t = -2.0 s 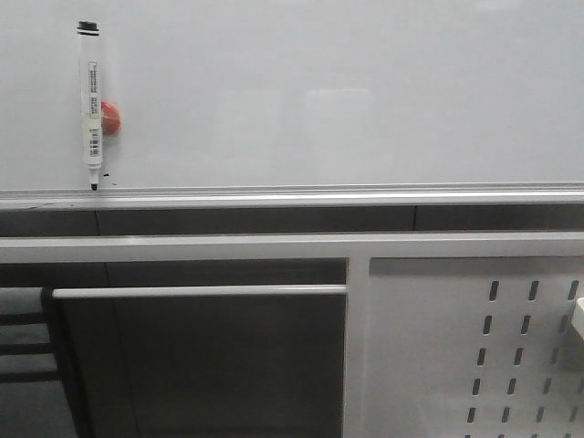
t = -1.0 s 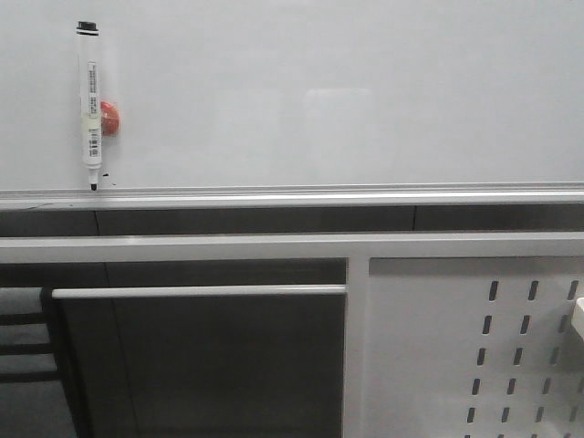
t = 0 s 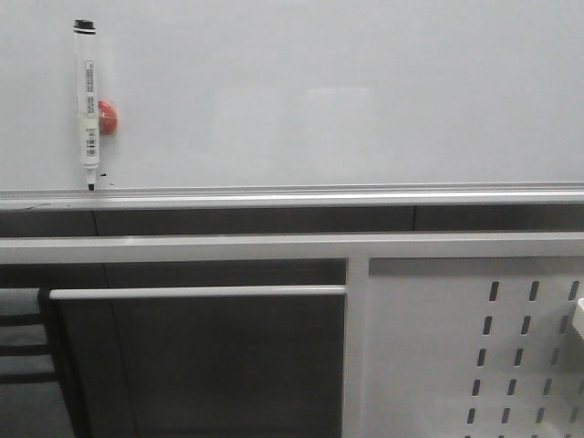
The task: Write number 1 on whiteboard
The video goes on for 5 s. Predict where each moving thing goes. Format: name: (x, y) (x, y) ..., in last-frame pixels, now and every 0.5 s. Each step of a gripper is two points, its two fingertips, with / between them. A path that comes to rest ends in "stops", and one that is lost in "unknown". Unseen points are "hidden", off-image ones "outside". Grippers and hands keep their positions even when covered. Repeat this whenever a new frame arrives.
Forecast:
white marker with red magnet: (90, 105) (90, 105) (90, 105) (90, 105) (90, 105) (90, 105) (90, 105) (90, 108) (88, 110) (88, 128) (89, 140)
robot's left gripper: outside outside outside (19, 94)/(55, 96) (65, 134)/(110, 141) (67, 147)/(114, 154) (84, 144)/(131, 150) (94, 156)/(111, 158) (112, 165)/(117, 165) (95, 143)/(125, 147) (101, 143)/(117, 145)

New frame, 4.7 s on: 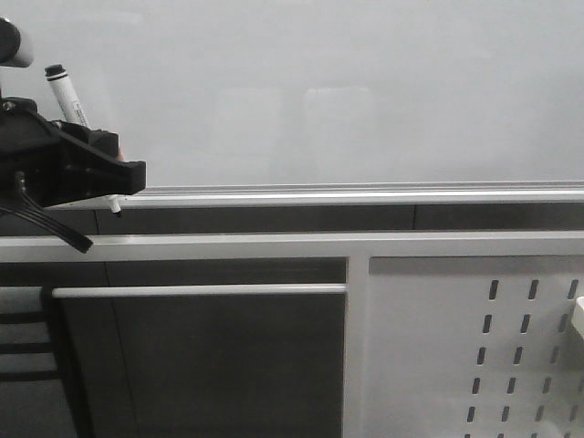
white marker with red magnet: (89, 140) (89, 140) (67, 127) (93, 98) (124, 73) (149, 80) (173, 96) (207, 86) (228, 108) (239, 98) (248, 88)
robot's left gripper: (101, 143)/(117, 145) (102, 144)/(118, 146) (85, 131)/(101, 134) (100, 84)/(116, 88) (144, 69)/(157, 72) (173, 82)/(185, 87) (203, 103)/(213, 108) (228, 102)/(239, 107) (256, 109)/(266, 115) (273, 95)/(283, 101) (280, 97)/(289, 102)
robot's right gripper: outside outside outside outside outside (527, 135)/(527, 135) (418, 218)/(418, 218) (343, 188)/(343, 188) (324, 213)/(343, 214) (266, 184)/(287, 187) (264, 183)/(285, 187)

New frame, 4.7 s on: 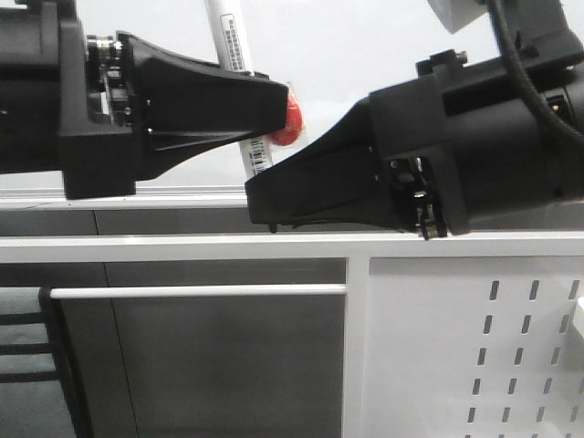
white marker with red magnet: (245, 90) (250, 86) (254, 88) (255, 100) (255, 111) (224, 131) (211, 151) (217, 151) (218, 141) stops
robot's left gripper: (277, 96)/(286, 102) (286, 85)/(294, 90) (285, 84)/(293, 88) (284, 85)/(293, 89) (284, 99)/(293, 104) (234, 116)/(241, 121) (236, 169)/(241, 175) (249, 148)/(252, 154) (250, 143)/(253, 149) stops
robot's right gripper: (264, 183)/(285, 187) (264, 181)/(285, 185) (263, 181)/(283, 184) (265, 185)/(279, 185) (264, 192)/(300, 194) (244, 180)/(292, 193) (237, 94)/(285, 126) outside/(267, 44) outside/(227, 26) outside/(221, 23) outside/(222, 23)

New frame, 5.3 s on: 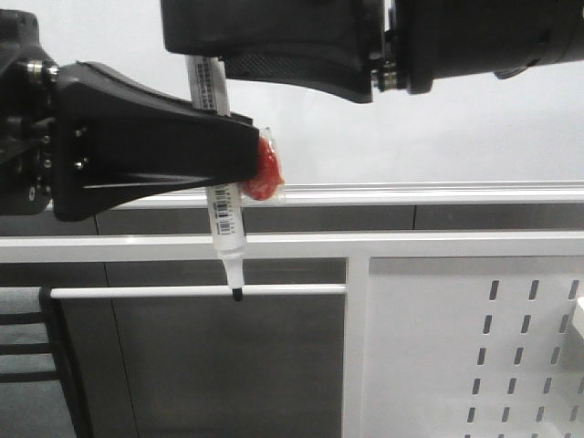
white marker with red magnet: (220, 141) (220, 144) (216, 137) (232, 146) (252, 160) (278, 166) (326, 135) (375, 105) (417, 83) (485, 82) (560, 97)
robot's left gripper: (251, 142)/(254, 148) (252, 144)/(254, 149) (250, 130)/(258, 144) (244, 115)/(260, 131) (246, 125)/(260, 144) (222, 120)/(235, 137) (158, 88)/(167, 103) (72, 45)/(86, 62) (28, 52)/(46, 57) (26, 58)/(44, 62) (28, 52)/(45, 56)
robot's right gripper: outside/(221, 22) (203, 10)/(219, 23) (204, 8)/(217, 20) outside/(213, 11) (219, 37)/(232, 46) (273, 63)/(284, 68) (330, 29)/(340, 34) outside (402, 2)/(412, 3) outside outside

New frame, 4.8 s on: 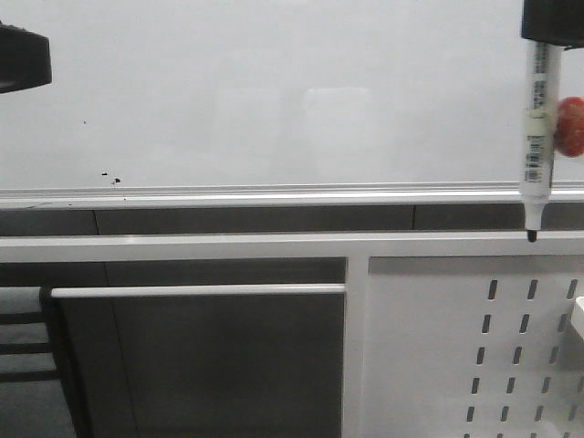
white marker with red magnet: (544, 108) (582, 82) (570, 114) (556, 80) (553, 69) (553, 69) (553, 69) (553, 69) (545, 38) (523, 8) (491, 0)
robot's left gripper: (27, 54)/(45, 58) (30, 42)/(46, 44) (32, 29)/(47, 31) (32, 25)/(47, 26) (32, 24)/(47, 25) (33, 21)/(47, 21) (33, 17)/(47, 16) (33, 13)/(46, 12) stops
robot's right gripper: (567, 1)/(579, 2) outside outside outside outside outside outside outside outside outside outside

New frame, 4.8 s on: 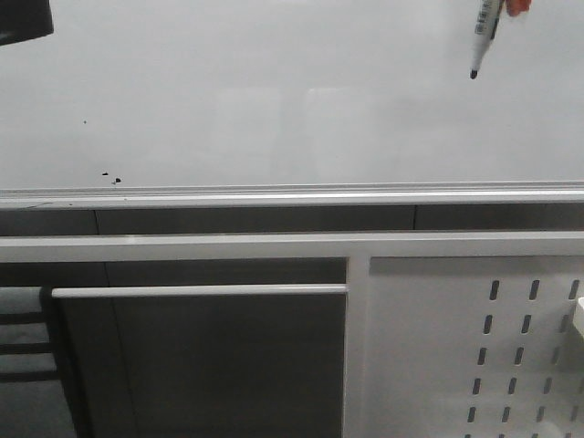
white marker with red magnet: (497, 0) (480, 0) (464, 0) (454, 0) (444, 0) (434, 0) (434, 0) (448, 8) (465, 19) (482, 29) (502, 26)
robot's left gripper: (34, 9)/(46, 7) (33, 12)/(46, 12) (33, 12)/(46, 12) (33, 12)/(46, 12) (33, 12)/(46, 11) (33, 12)/(46, 11) (33, 12)/(46, 11) (33, 12)/(46, 11) (33, 12)/(46, 11) (34, 15)/(47, 14) (36, 18)/(48, 19)

